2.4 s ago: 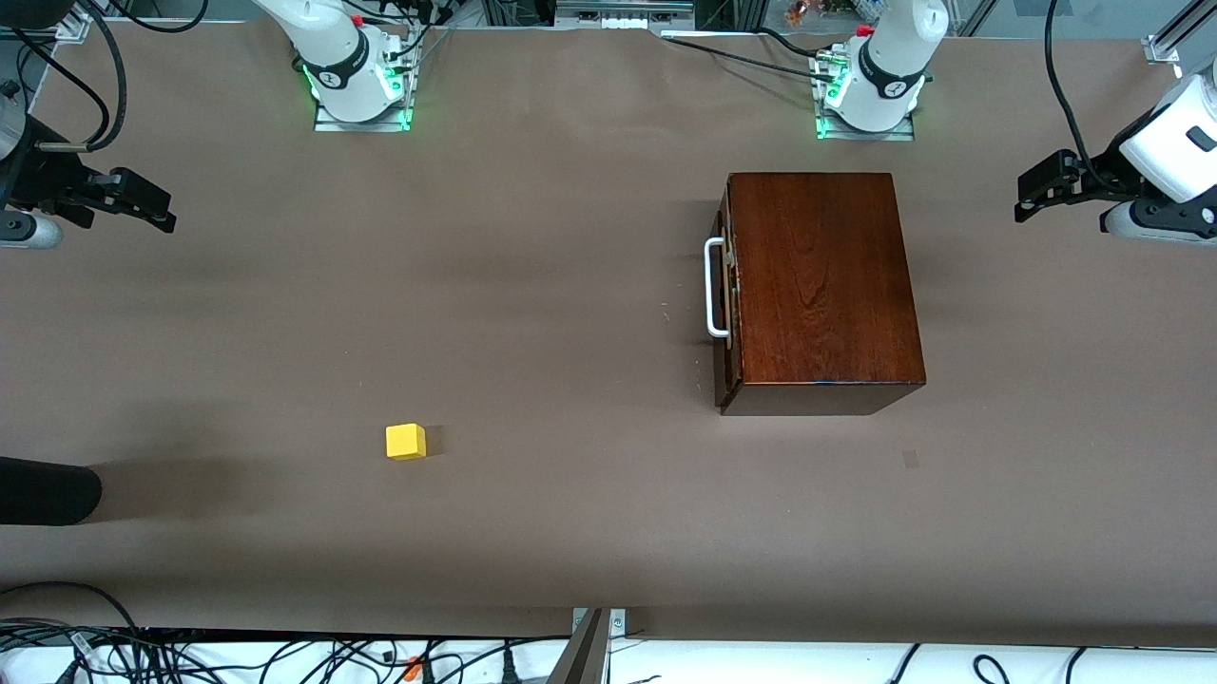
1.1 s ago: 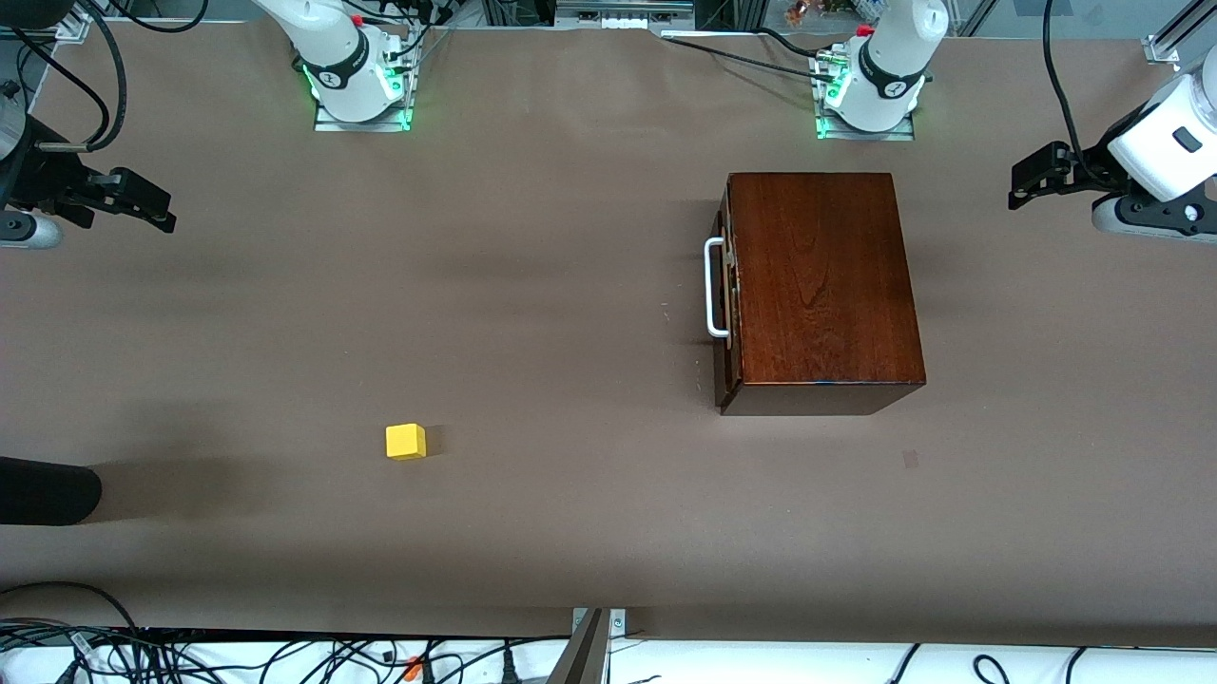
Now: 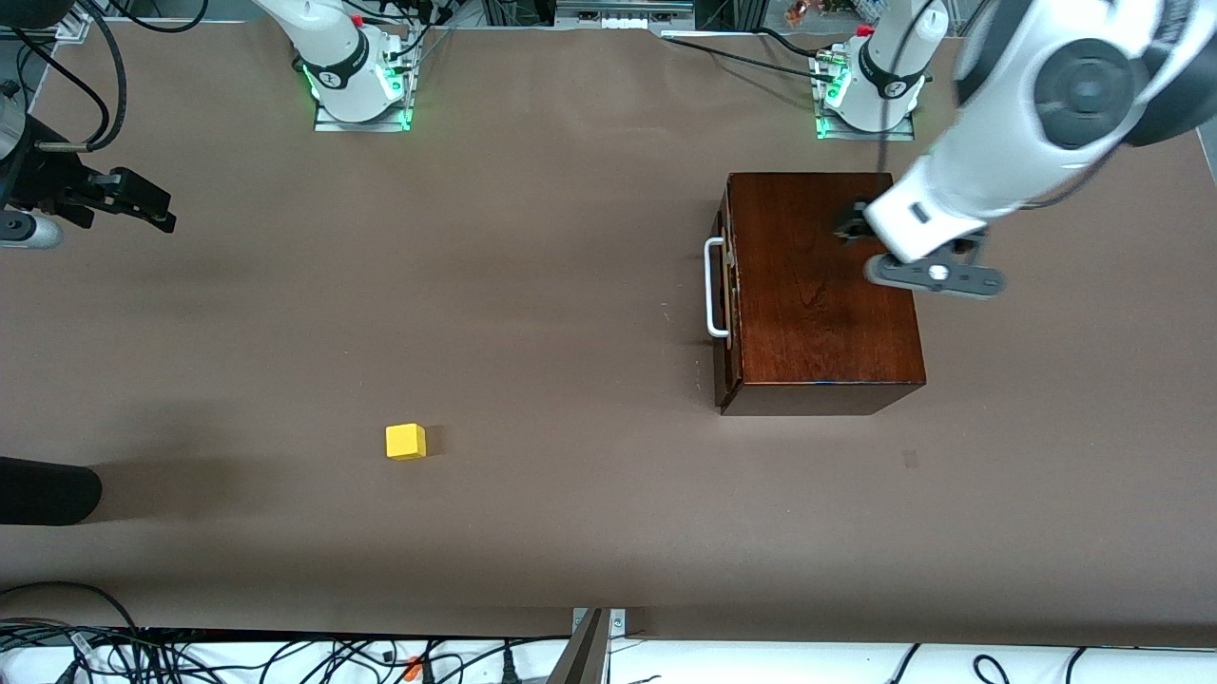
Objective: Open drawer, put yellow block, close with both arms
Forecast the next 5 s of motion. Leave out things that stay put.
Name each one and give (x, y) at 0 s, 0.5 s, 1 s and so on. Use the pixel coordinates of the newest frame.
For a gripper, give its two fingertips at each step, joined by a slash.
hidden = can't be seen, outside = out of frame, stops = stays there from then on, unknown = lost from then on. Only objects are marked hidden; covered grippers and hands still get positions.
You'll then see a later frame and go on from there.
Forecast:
wooden drawer with white handle: (802, 291) (802, 291) (802, 291) (802, 291) (802, 291) (802, 291) (802, 291) (795, 291) (788, 291) (779, 291) (769, 291)
robot's left gripper: (847, 238)/(916, 249) (713, 246)/(777, 251) (674, 260)/(731, 262) (665, 272)/(719, 276) (670, 285)/(722, 288) (668, 292)/(721, 294) (665, 295)/(716, 295) (660, 298)/(711, 296) (648, 298)/(699, 294) (637, 298)/(688, 294) (623, 298)/(674, 294)

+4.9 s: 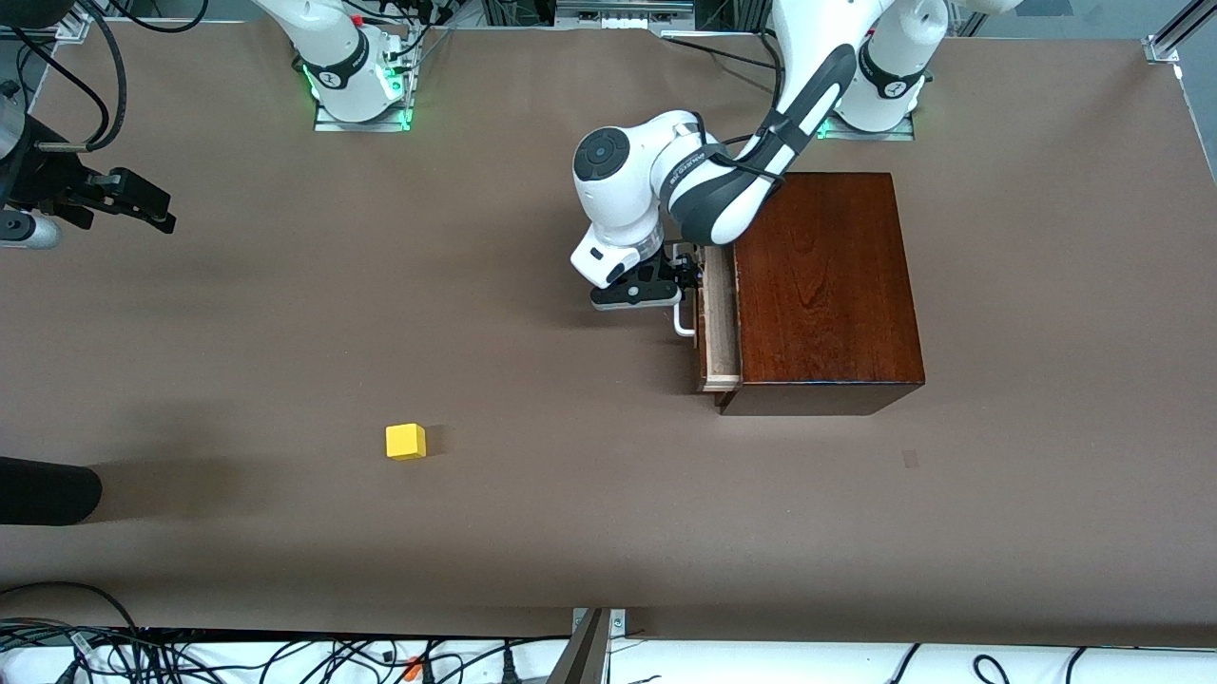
wooden drawer with white handle: (772, 291) (763, 291) (745, 291) stops
robot's left gripper: (627, 298)/(679, 294) (620, 298)/(671, 294) (600, 294)/(652, 291) (602, 288)/(654, 284) (607, 256)/(666, 251) (727, 261)/(796, 261) (861, 249)/(937, 258) (969, 239)/(1047, 245) (1012, 227)/(1090, 230) (1022, 227)/(1100, 229) (1022, 226)/(1099, 227)
robot's right gripper: (93, 222)/(168, 227) (93, 222)/(168, 227) (93, 222)/(168, 227) (93, 222)/(168, 227) (114, 253)/(189, 254) (214, 318)/(283, 311) (281, 359)/(347, 356) (301, 402)/(363, 404) (345, 433)/(401, 435) (369, 442)/(422, 444) (381, 445)/(425, 446)

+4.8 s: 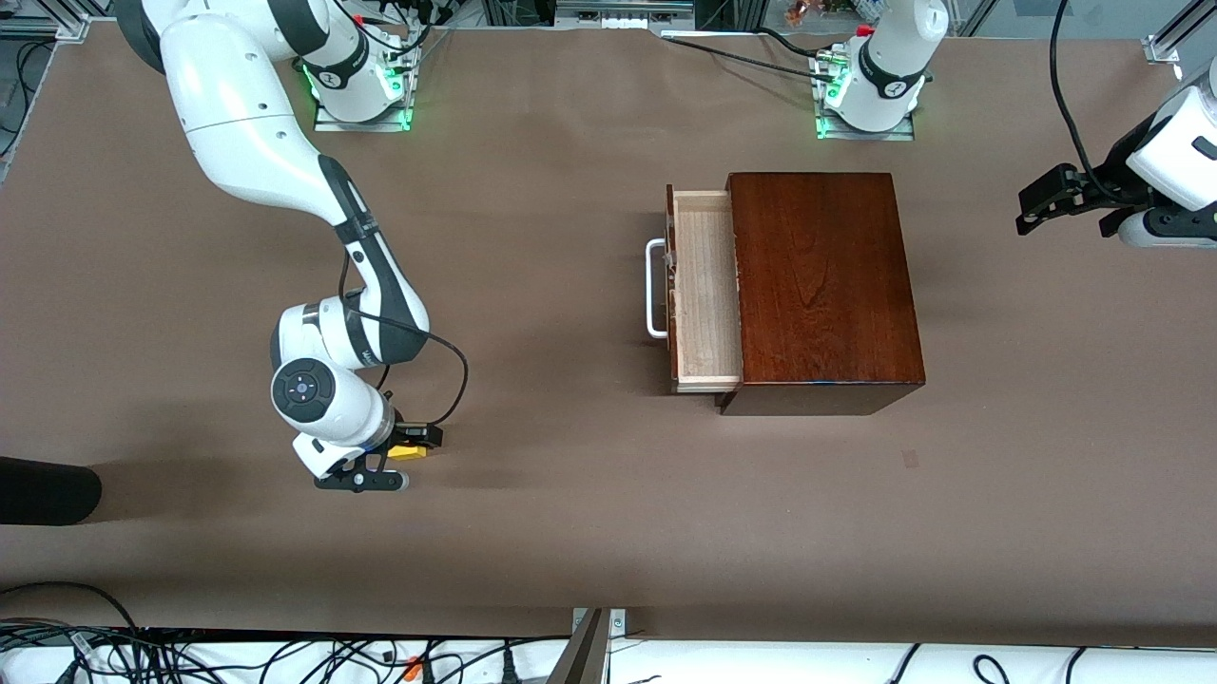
yellow block: (405, 441) (399, 443) (358, 388) (401, 281) (578, 209) (647, 202) (700, 207) (700, 224) stops
robot's right gripper: (375, 442)/(427, 444) (380, 450)/(411, 449) (335, 393)/(371, 394) (383, 273)/(420, 288) (562, 202)/(585, 229) (659, 181)/(669, 211) (692, 195)/(696, 224) (692, 214)/(696, 242) (689, 213)/(693, 250) (692, 196)/(697, 246) (634, 172)/(653, 227)

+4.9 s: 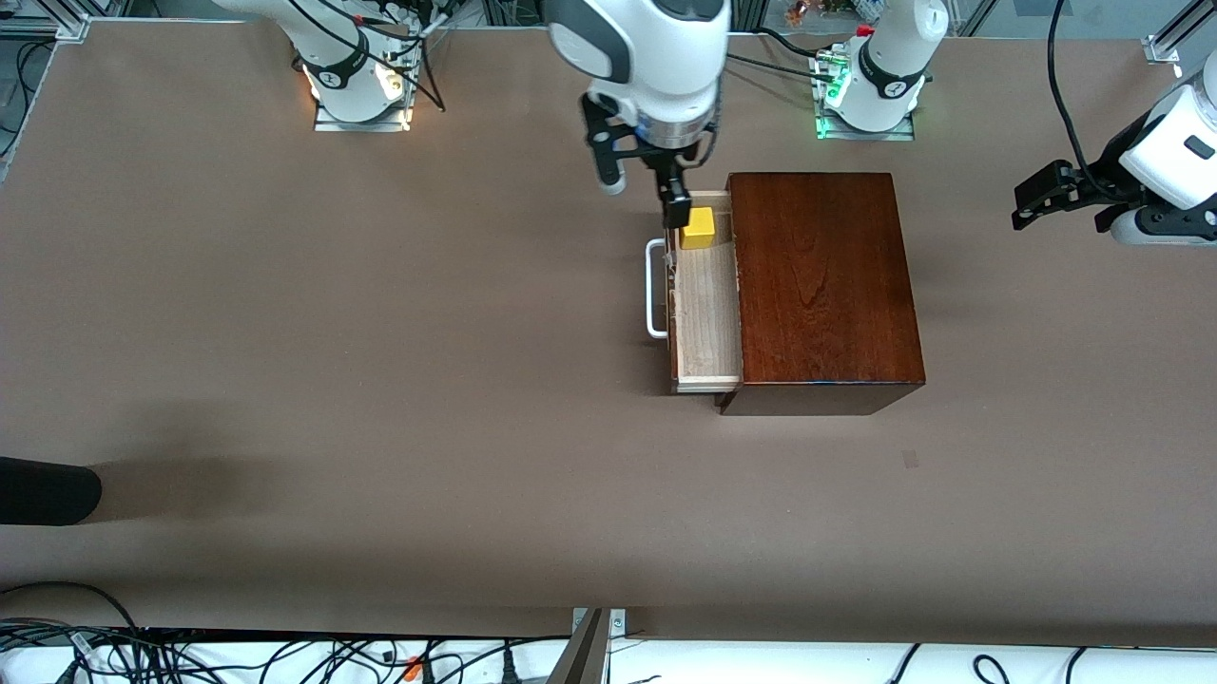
wooden drawer with white handle: (745, 291) (745, 291) (745, 291) (745, 291) (745, 291) (745, 291) (756, 291) (779, 291) (797, 291) stops
robot's left gripper: (1017, 221)/(1095, 222) (950, 200)/(1022, 215) (818, 182)/(871, 225) (690, 193)/(721, 247) (627, 221)/(636, 273) (634, 245)/(630, 294) (649, 250)/(644, 299) (675, 252)/(672, 302) (696, 263)/(696, 314) (699, 266)/(700, 318) (679, 254)/(687, 306)
robot's right gripper: (653, 169)/(668, 223) (467, 205)/(514, 256) (269, 224)/(338, 257) (122, 233)/(197, 245) (79, 240)/(158, 246) (88, 248)/(166, 252) stops

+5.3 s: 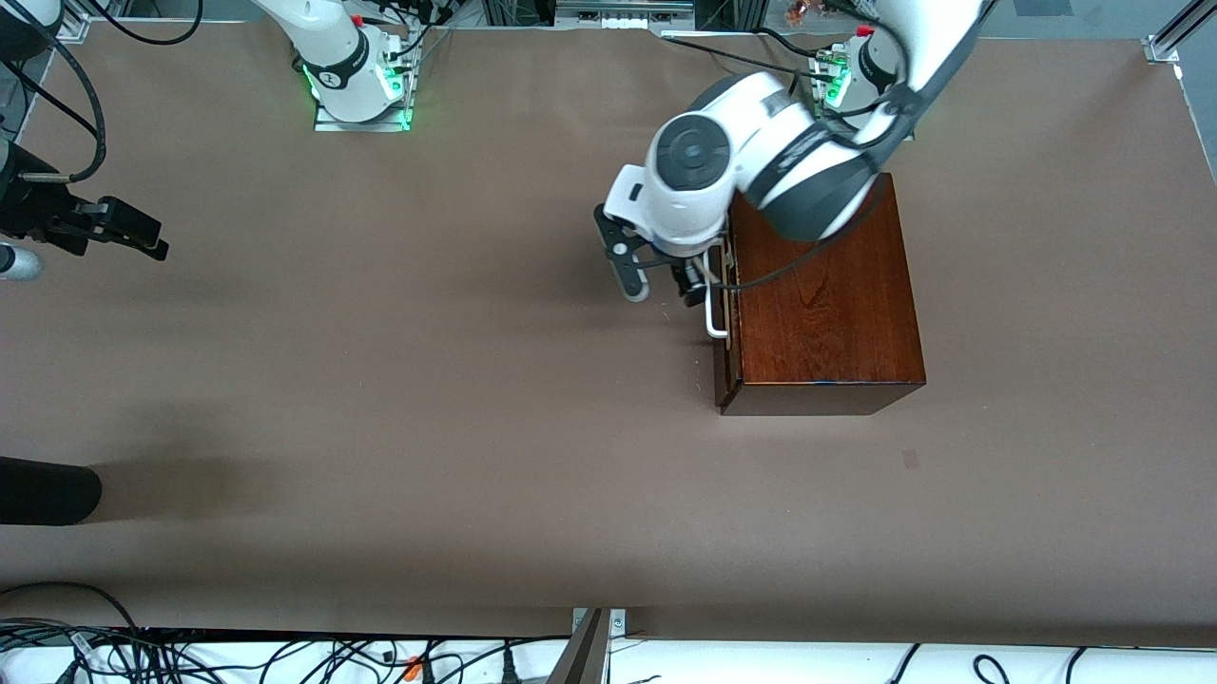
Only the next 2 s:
robot's left gripper: (664, 238)/(686, 291) (748, 222)/(802, 264) (908, 239)/(985, 262) (1010, 233)/(1094, 243) (1025, 234)/(1106, 238)

